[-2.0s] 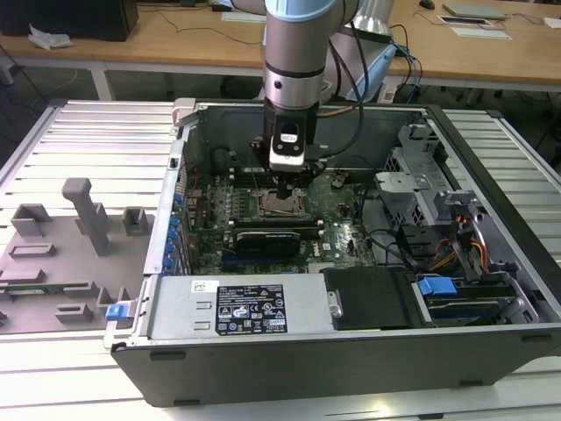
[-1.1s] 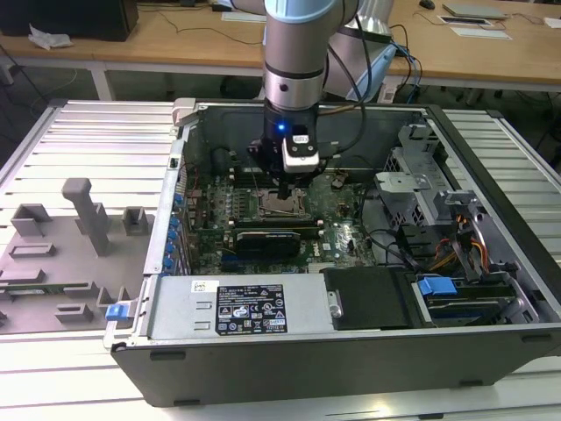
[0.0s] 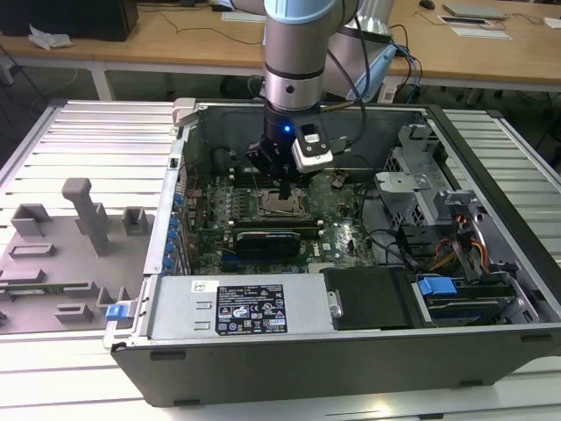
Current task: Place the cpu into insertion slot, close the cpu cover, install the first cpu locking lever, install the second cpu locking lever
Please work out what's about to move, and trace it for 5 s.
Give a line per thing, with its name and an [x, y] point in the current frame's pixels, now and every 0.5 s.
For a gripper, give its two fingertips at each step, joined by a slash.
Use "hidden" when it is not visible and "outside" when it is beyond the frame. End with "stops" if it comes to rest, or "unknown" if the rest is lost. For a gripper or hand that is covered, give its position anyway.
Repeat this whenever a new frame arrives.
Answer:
gripper: [287, 197]/[287, 197] [287, 197]/[287, 197] [287, 197]/[287, 197] [283, 197]/[283, 197] [279, 199]/[278, 199] [274, 202]/[274, 202] [270, 202]/[269, 202] stops

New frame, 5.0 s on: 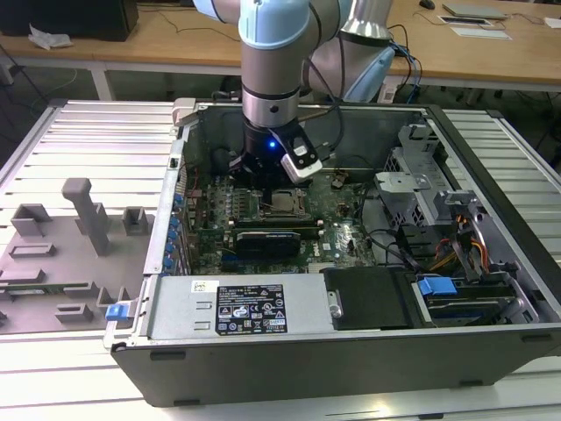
gripper: [270, 203]/[270, 203] [272, 203]/[272, 203] [272, 201]/[272, 201] [273, 198]/[273, 198] [279, 198]/[279, 198] [283, 198]/[283, 198] [286, 197]/[285, 197] [286, 190]/[286, 190] [287, 185]/[287, 185] stops

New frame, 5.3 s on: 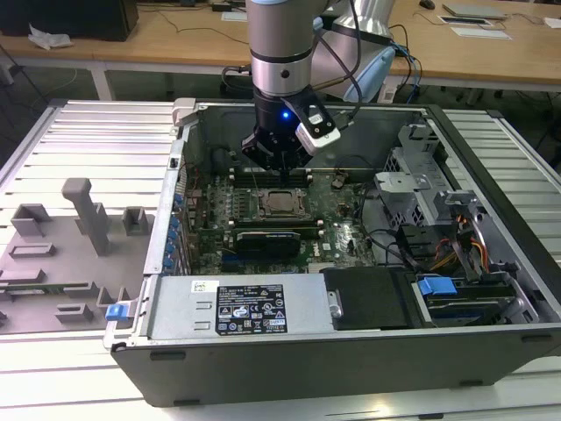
gripper: [287, 185]/[287, 185] [287, 185]/[287, 185] [287, 185]/[287, 185] [286, 185]/[286, 185] [281, 185]/[281, 185] [272, 185]/[271, 185] [264, 185]/[264, 185] [259, 185]/[259, 185] [253, 185]/[252, 185] [251, 184]/[251, 184] [246, 173]/[246, 173]

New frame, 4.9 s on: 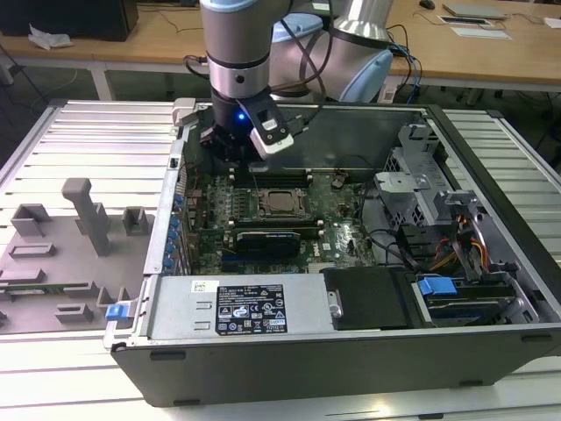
metal cpu locking lever: [255, 180] [255, 180] [257, 179] [266, 181] [275, 182] stops
gripper: [247, 174]/[247, 174] [245, 168]/[245, 168] [252, 168]/[251, 168] [265, 168]/[264, 168] [278, 168]/[278, 168] [279, 168]/[279, 168] [284, 168]/[284, 168] [285, 171]/[284, 171] [285, 176]/[284, 176] stops

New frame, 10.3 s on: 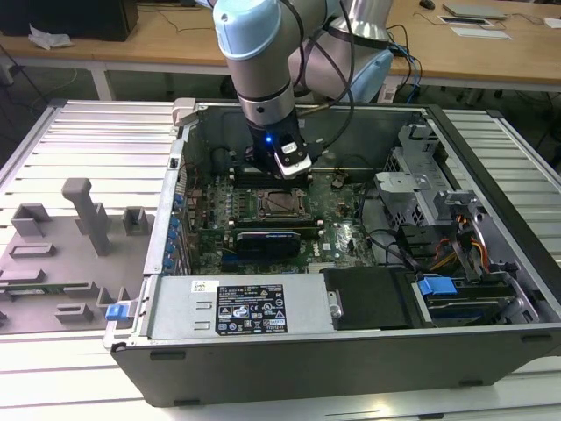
gripper: [291, 186]/[291, 186] [292, 183]/[292, 183] [293, 184]/[293, 184] [288, 185]/[288, 185] [284, 186]/[283, 186] [284, 189]/[284, 189] [284, 192]/[284, 192] [285, 197]/[285, 197] [286, 203]/[285, 203] [286, 200]/[286, 200] [286, 198]/[286, 198]

